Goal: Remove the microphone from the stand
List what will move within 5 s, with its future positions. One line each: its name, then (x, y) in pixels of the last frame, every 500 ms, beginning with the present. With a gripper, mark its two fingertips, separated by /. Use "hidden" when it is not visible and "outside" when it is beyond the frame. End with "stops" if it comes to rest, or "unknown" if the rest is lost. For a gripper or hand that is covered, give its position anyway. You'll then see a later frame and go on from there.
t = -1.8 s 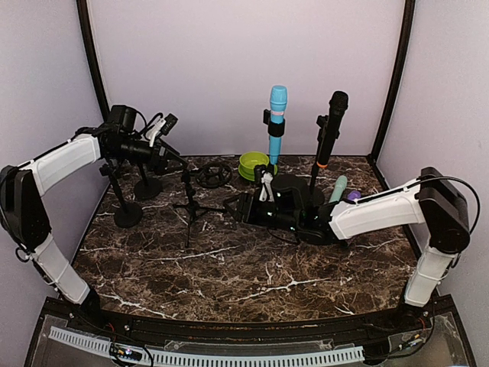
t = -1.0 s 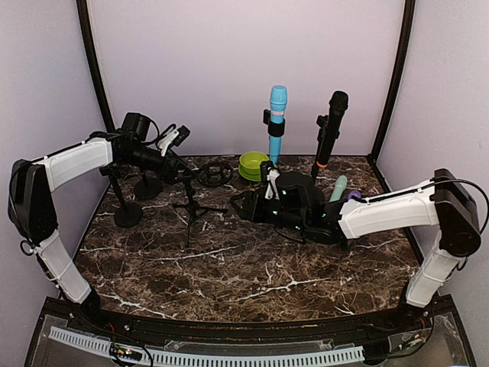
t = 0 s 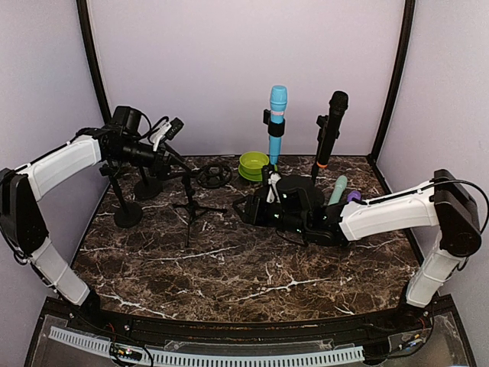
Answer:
black tripod stand with shock mount: (196, 196) (196, 198) (196, 198) (196, 198) (196, 198) (196, 190) (186, 167) (182, 162) stops
robot's left gripper: (183, 161)/(189, 171) (182, 165)/(191, 174) (181, 163)/(192, 175) (181, 175)/(185, 189) (190, 185)/(194, 193) (193, 176)/(196, 182) (184, 151)/(189, 157) (171, 150)/(184, 164) (154, 133)/(168, 147) (140, 138)/(154, 150) (139, 147)/(153, 158)
robot's right gripper: (234, 204)/(249, 207) (235, 205)/(250, 208) (235, 205)/(251, 208) (237, 202)/(252, 205) (244, 197)/(259, 200) (246, 200)/(262, 202) (249, 197)/(264, 200) (258, 190)/(277, 193) (270, 128)/(297, 131) (270, 126)/(294, 123) (269, 122)/(282, 120)

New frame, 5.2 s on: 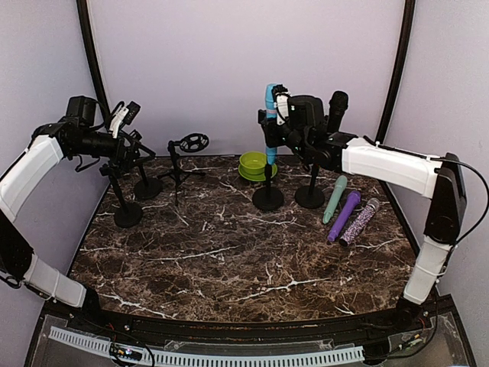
blue microphone: (272, 123) (217, 151) (205, 167) (204, 168) (203, 169) (202, 170) (203, 171) (219, 151) (228, 130) (196, 149) (194, 154)
black round-base microphone stand: (268, 173) (216, 208) (206, 221) (206, 222) (206, 223) (204, 225) (208, 224) (221, 213) (225, 207) (201, 234) (206, 238)
robot's left gripper: (141, 145)/(154, 155) (150, 151)/(156, 163) (164, 165)/(159, 184) (191, 155)/(181, 179) (197, 158)/(185, 179) (195, 157)/(184, 177) (194, 161)/(187, 174) (200, 158)/(193, 171) (201, 157)/(186, 185) (200, 158)/(182, 186) (190, 170)/(174, 192)
robot's right gripper: (262, 124)/(276, 122) (207, 155)/(221, 148) (191, 177)/(208, 164) (189, 161)/(203, 152) (192, 160)/(203, 152) (194, 159)/(204, 151) (194, 161)/(204, 153) (213, 134)/(224, 126) (221, 110)/(232, 105) (185, 134)/(192, 128) (185, 139)/(189, 132)

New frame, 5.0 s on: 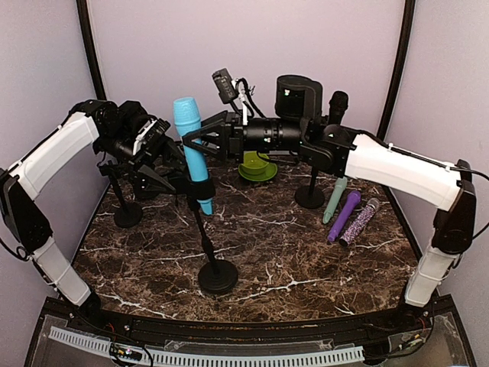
blue microphone: (194, 154) (196, 150) (213, 118) (294, 119) (320, 193) (335, 196) (329, 200) (326, 204) (332, 204) stops
black round-base microphone stand: (206, 238) (203, 241) (207, 238) (205, 209) stops
robot's left gripper: (191, 169)/(174, 192) (186, 177)/(178, 188) (190, 173)/(184, 181) (195, 154)/(188, 171) (198, 145)/(188, 174) (191, 139)/(185, 169) (183, 146)/(179, 175) (172, 167)/(172, 190) (172, 166)/(174, 187) (170, 164)/(172, 183) (168, 163)/(172, 181)
robot's right gripper: (185, 138)/(189, 132) (186, 140)/(190, 133) (208, 94)/(214, 88) (293, 93)/(302, 96) (324, 175)/(332, 182) (343, 182)/(351, 189) (333, 179)/(341, 185) (327, 178)/(337, 186) (329, 170)/(340, 179) (288, 182)/(302, 186) (212, 227)/(231, 216)

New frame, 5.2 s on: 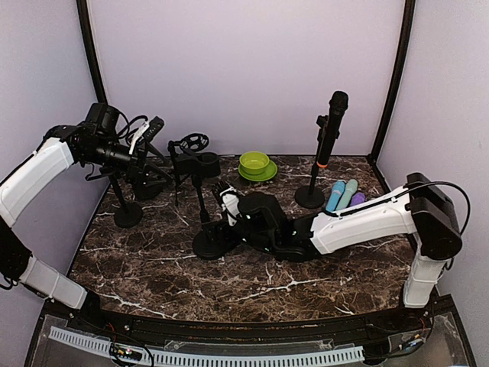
black round-base microphone stand: (205, 209) (205, 209) (207, 205) (200, 182) (190, 163) (183, 155) (180, 143) (179, 139) (182, 140) (182, 143) (179, 159)
robot's left gripper: (168, 163)/(171, 180) (166, 163)/(170, 180) (162, 167)/(168, 184) (166, 192)/(170, 208) (179, 194)/(181, 206) (182, 197)/(182, 200) (181, 185)/(180, 188) (181, 187)/(178, 188) (181, 182)/(181, 185) stops
robot's right gripper: (204, 226)/(222, 215) (198, 222)/(212, 213) (201, 216)/(207, 213) (196, 182)/(202, 180) (176, 174)/(183, 172) (176, 169)/(182, 168) (174, 148)/(179, 147) (176, 150)/(177, 151) (182, 147)/(199, 147) (169, 152)/(182, 151) (175, 153)/(179, 152)

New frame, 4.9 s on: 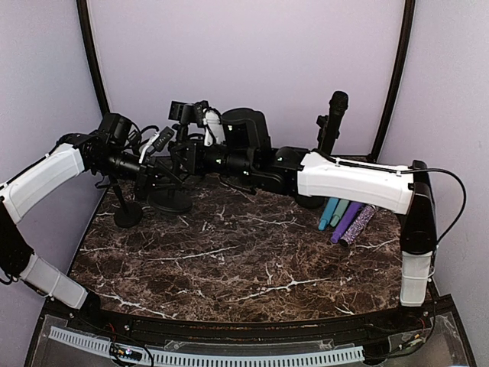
black round-base microphone stand: (178, 158) (178, 158) (176, 153) (174, 153) (177, 157) (184, 164) (196, 178) (207, 191) (213, 180) (218, 169) (217, 172)
robot's left gripper: (181, 182)/(181, 184) (181, 182)/(178, 184) (180, 180)/(178, 182) (179, 179)/(178, 181) (179, 179)/(178, 182) (182, 175)/(176, 188) (163, 174)/(162, 189) stops
robot's right gripper: (174, 153)/(178, 152) (175, 149)/(177, 148) (185, 134)/(194, 134) (166, 142)/(180, 139) (164, 154)/(174, 151) (176, 167)/(182, 165) (205, 195)/(211, 192) (201, 193)/(207, 190) (212, 175)/(218, 173) (213, 172)/(221, 170) (214, 175)/(241, 172)

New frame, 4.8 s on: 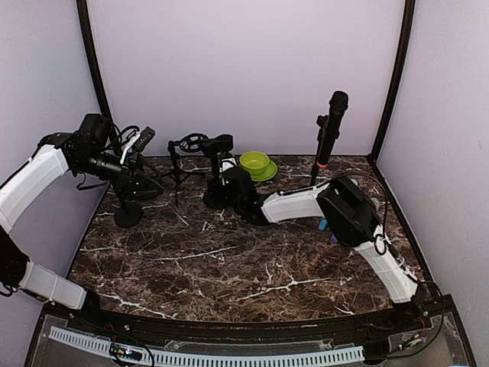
black microphone with orange ring: (332, 129) (332, 129) (332, 129) (332, 129) (332, 129) (330, 127) (317, 132) (267, 150) (227, 162) (215, 169) (216, 171)
black round-base microphone stand: (314, 174) (314, 174) (314, 174) (314, 174) (314, 174) (313, 174) (300, 180) (251, 202) (217, 214) (205, 219) (205, 220)
robot's left gripper: (161, 175)/(162, 191) (166, 168)/(168, 180) (170, 164)/(172, 174) (171, 163)/(173, 172) (171, 163)/(172, 173) (171, 164)/(172, 175) (171, 164)/(172, 175) (171, 164)/(172, 175) (172, 167)/(170, 178) (178, 172)/(172, 185) (189, 172)/(179, 191)
robot's right gripper: (210, 180)/(234, 175) (232, 170)/(263, 170) (326, 148)/(356, 160) (336, 135)/(366, 142) (323, 121)/(351, 124) (325, 118)/(343, 120) (314, 121)/(325, 121) (262, 139)/(273, 136) (209, 156)/(220, 150) (192, 161)/(208, 152) (193, 150)/(210, 141)

